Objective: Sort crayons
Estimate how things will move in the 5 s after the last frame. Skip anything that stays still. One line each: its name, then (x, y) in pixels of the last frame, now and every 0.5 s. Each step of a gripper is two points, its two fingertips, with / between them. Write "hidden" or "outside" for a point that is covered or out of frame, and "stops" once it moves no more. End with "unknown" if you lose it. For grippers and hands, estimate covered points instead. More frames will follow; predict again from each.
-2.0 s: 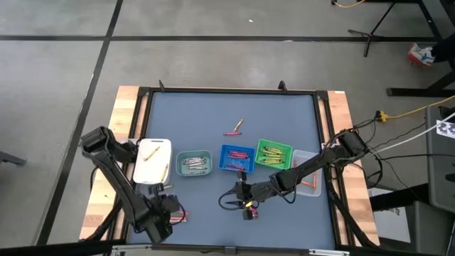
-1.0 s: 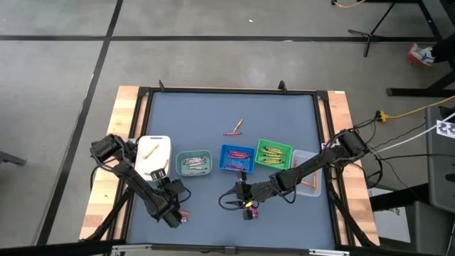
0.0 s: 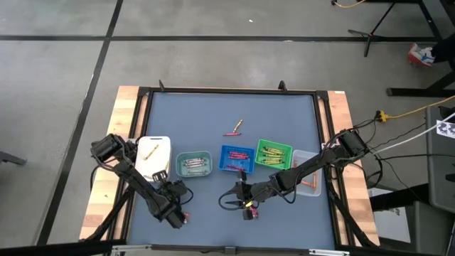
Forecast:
robot's left gripper: (169, 189)/(169, 189) (169, 188)/(169, 188) (171, 190)/(171, 190) (164, 187)/(164, 188) (163, 178)/(166, 182) (165, 182)/(166, 185) (166, 184)/(166, 184) (166, 185)/(167, 185) (169, 187)/(169, 187) (170, 197)/(171, 199) (168, 202)/(169, 207)

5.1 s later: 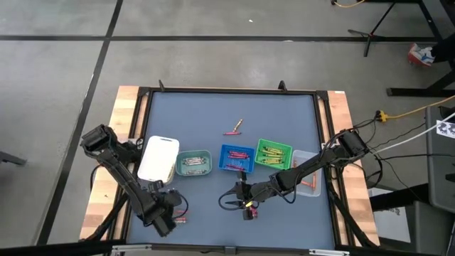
yellow-green crayon: (167, 191) (164, 189) (164, 189) (164, 189) (181, 191) (224, 185) (263, 165) (273, 154) stops
robot's left gripper: (166, 203)/(167, 207) (161, 201)/(162, 206) (161, 203)/(161, 205) (162, 205)/(162, 205) (176, 208)/(176, 208) (226, 189)/(226, 189) (268, 166)/(268, 167) (269, 151)/(270, 153) (269, 148)/(270, 152) (270, 149)/(271, 154) (256, 150)/(257, 155)
robot's right gripper: (225, 202)/(225, 194) (225, 202)/(225, 194) (226, 205)/(225, 197) (233, 205)/(231, 197) (250, 191)/(249, 183) (267, 181)/(266, 172) (279, 166)/(278, 158) (278, 159)/(278, 151) (278, 159)/(278, 151) (276, 157)/(276, 149) (275, 156)/(276, 148)

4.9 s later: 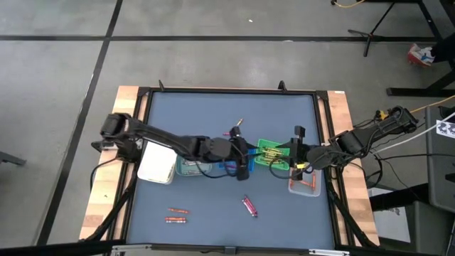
orange crayon: (179, 210) (179, 210) hidden hidden hidden hidden hidden hidden hidden (269, 180) (270, 179)
robot's left gripper: (260, 149)/(261, 155) (233, 179)/(233, 184) (196, 211)/(196, 216) (182, 218)/(181, 223) (180, 213)/(179, 218) (180, 205)/(180, 210) (180, 206)/(179, 210) (185, 206)/(185, 206) (226, 189)/(227, 189) (265, 180)/(265, 180) (272, 177)/(272, 177)
robot's right gripper: (275, 156)/(276, 148) (274, 158)/(274, 149) (270, 161)/(271, 153) (265, 167)/(265, 159) (264, 168)/(264, 159) (264, 168)/(264, 159) (264, 168)/(264, 159) (264, 168)/(264, 159) (267, 176)/(266, 168) (270, 181)/(269, 173) (266, 183)/(264, 174)

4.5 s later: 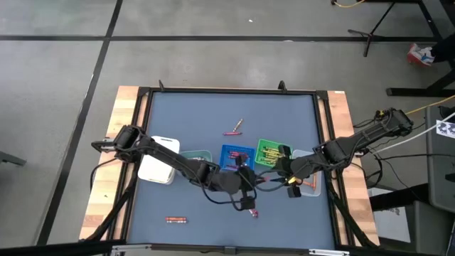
orange crayon: (269, 180) (270, 179) (270, 178) (271, 177) (271, 176) hidden hidden (294, 176) (294, 176) hidden hidden
robot's left gripper: (265, 180)/(265, 180) (272, 177)/(272, 177) (272, 177)/(272, 177) (272, 175)/(272, 176) (270, 173)/(271, 179) (268, 173)/(269, 179) (268, 173)/(269, 179) (253, 185)/(253, 191) (206, 220)/(206, 225) (177, 223)/(177, 228) (174, 221)/(174, 226)
robot's right gripper: (270, 181)/(269, 173) (266, 183)/(264, 174) (265, 181)/(263, 176) (264, 179)/(264, 178) (275, 176)/(275, 174) (302, 167)/(302, 166) (303, 168)/(303, 164) (302, 169)/(303, 162) (296, 171)/(297, 164) (282, 177)/(283, 170) (273, 181)/(273, 173)

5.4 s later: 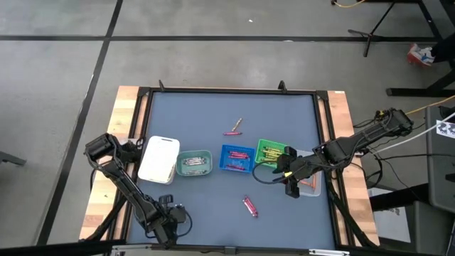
robot's left gripper: (174, 220)/(174, 225) (178, 219)/(178, 219) (191, 215)/(191, 215) (207, 199)/(207, 199) (201, 177)/(201, 177) (193, 161)/(194, 162) (194, 158)/(195, 162) stops
robot's right gripper: (273, 181)/(273, 173) (273, 181)/(273, 173) (273, 181)/(273, 173) (273, 181)/(273, 173) (272, 181)/(273, 174) (261, 193)/(261, 185) (254, 195)/(255, 188) (250, 200)/(251, 193) (249, 203)/(251, 197) (249, 202)/(251, 195) (251, 199)/(253, 192)

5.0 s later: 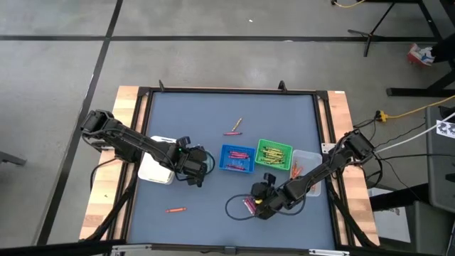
magenta crayon: (251, 205) (252, 203) (252, 203) (252, 203) (249, 194) (245, 185) (239, 172) (234, 161) stops
robot's left gripper: (197, 157)/(199, 161) (198, 158)/(200, 161) (199, 158)/(200, 161) (199, 158)/(200, 161) (199, 158)/(200, 161) (199, 158)/(201, 161) (199, 158)/(201, 161) (199, 158)/(201, 161) (200, 158)/(201, 162) (208, 169)/(208, 173) (196, 204)/(196, 208)
robot's right gripper: (251, 199)/(253, 192) (252, 198)/(254, 191) (250, 203)/(252, 196) (252, 199)/(253, 193) (252, 195)/(253, 195) (249, 190)/(249, 189) (236, 170)/(236, 169) (235, 162)/(235, 161) (235, 162)/(235, 161) (234, 165)/(236, 159) (234, 167)/(237, 159)

